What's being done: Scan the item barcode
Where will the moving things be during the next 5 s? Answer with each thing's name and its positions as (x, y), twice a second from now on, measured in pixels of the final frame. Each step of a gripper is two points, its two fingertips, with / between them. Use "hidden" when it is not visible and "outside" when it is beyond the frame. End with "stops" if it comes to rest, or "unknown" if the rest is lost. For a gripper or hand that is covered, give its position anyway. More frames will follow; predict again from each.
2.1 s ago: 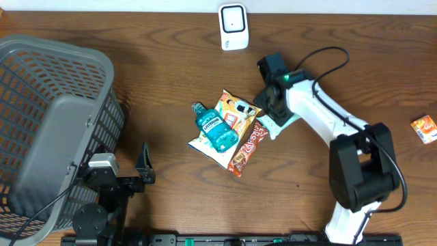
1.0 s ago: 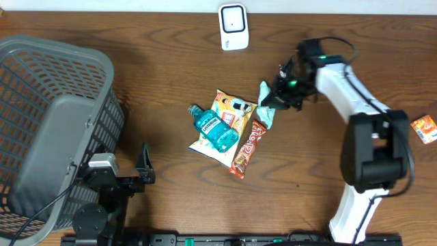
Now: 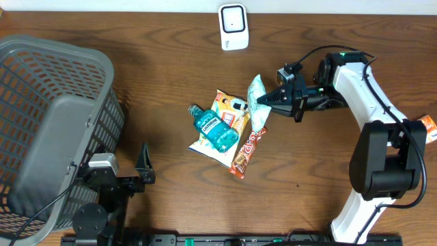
mint green packet: (258, 103) (244, 99) (233, 88) (235, 45) (231, 12) hidden hidden (410, 77) hidden (436, 121) hidden
robot's right gripper: (258, 103)/(258, 103) (253, 114)/(253, 114) (229, 92)/(229, 92) (234, 39)/(234, 39) (231, 12)/(231, 12) (240, 12)/(240, 12) (354, 34)/(354, 34) outside outside outside (284, 74)/(320, 73)

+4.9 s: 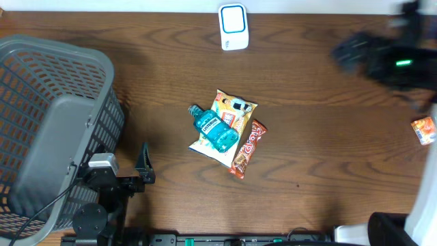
teal mouthwash bottle: (215, 129) (215, 129) (215, 129) (215, 130) (216, 131) (221, 130) (242, 119) (260, 114) (266, 120) stops
red candy bar: (248, 149) (248, 149) (248, 149) (248, 149) (247, 150) (248, 150) (253, 151) (259, 155) (262, 156) stops
robot's left gripper: (104, 145)/(144, 143) (104, 145)/(144, 143) (116, 172)/(152, 169) (119, 186)/(154, 182) stops
robot's right gripper: (320, 56)/(357, 66) (209, 107)/(237, 91) (189, 115)/(213, 100) (184, 126)/(207, 108) (194, 134)/(219, 118) (201, 129)/(216, 121) (216, 112)/(234, 105) (253, 106)/(271, 102) (243, 106)/(274, 103) (247, 123)/(277, 121) (263, 124)/(279, 124)

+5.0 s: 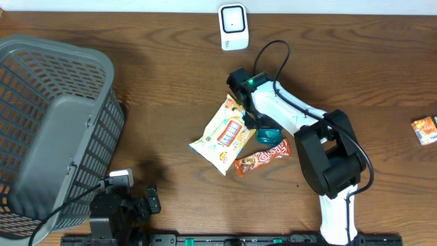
teal mouthwash bottle: (266, 123) (255, 116) (244, 119) (241, 121) (241, 122) (241, 122) (241, 122) (241, 122) (241, 122) (241, 121) (238, 115)
yellow and white snack bag: (225, 135) (221, 136) (211, 144) stops
robot's right gripper: (263, 124)/(279, 124) (257, 113)/(262, 113) (235, 127)/(244, 125) (229, 123)/(246, 120) (222, 115)/(252, 113) (233, 110)/(270, 106) (226, 130)/(259, 127) (230, 97)/(260, 97) (216, 99)/(245, 95) (228, 111)/(246, 107) (232, 107)/(238, 106)

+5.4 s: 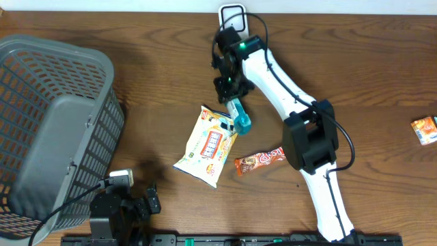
teal mouthwash bottle: (236, 111) (240, 117) (247, 97) (255, 111) (256, 116) (255, 115) (255, 114) (255, 115) (257, 117) (249, 118) (246, 110)
robot's right gripper: (222, 99)/(228, 97) (218, 109)/(223, 106) (228, 81)/(234, 76) (245, 103)/(252, 100) (242, 101)/(256, 95) (235, 91)/(258, 81) (236, 100)/(255, 93) (238, 104)/(254, 98) (246, 111)/(254, 108) (238, 110)/(245, 108) (229, 99)/(234, 100)

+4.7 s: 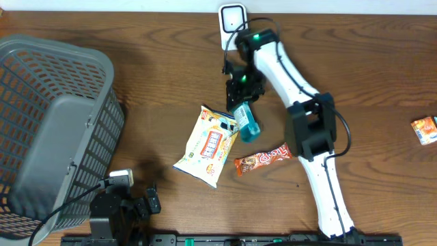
teal mouthwash bottle: (244, 118) (248, 108) (259, 124) (265, 136) (250, 96) (244, 66) (239, 36) (255, 21) (295, 27) hidden (409, 108)
robot's right gripper: (229, 107)/(235, 106) (229, 96)/(232, 96) (244, 118)/(247, 114) (248, 129)/(251, 122) (220, 83)/(226, 74) (225, 42)/(230, 35) (217, 5)/outside (230, 8)/(232, 1) (327, 22)/(335, 16) (408, 85)/(419, 83) (396, 83)/(433, 84)

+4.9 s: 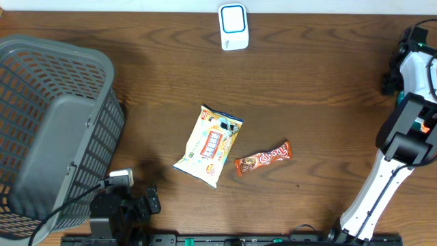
red candy bar: (263, 159) (263, 159) (263, 159) (263, 159) (263, 159) (261, 159) (251, 154) (227, 134) (206, 140) stops
robot's right gripper: (399, 91)/(433, 90) (389, 28)/(427, 40) (269, 95)/(303, 105) (226, 157)/(259, 148) (234, 167)/(259, 156) (239, 166)/(250, 161) (228, 160)/(229, 160) (222, 141)/(222, 141) (215, 152)/(214, 152) (205, 158)/(205, 157) (203, 154)/(203, 153)

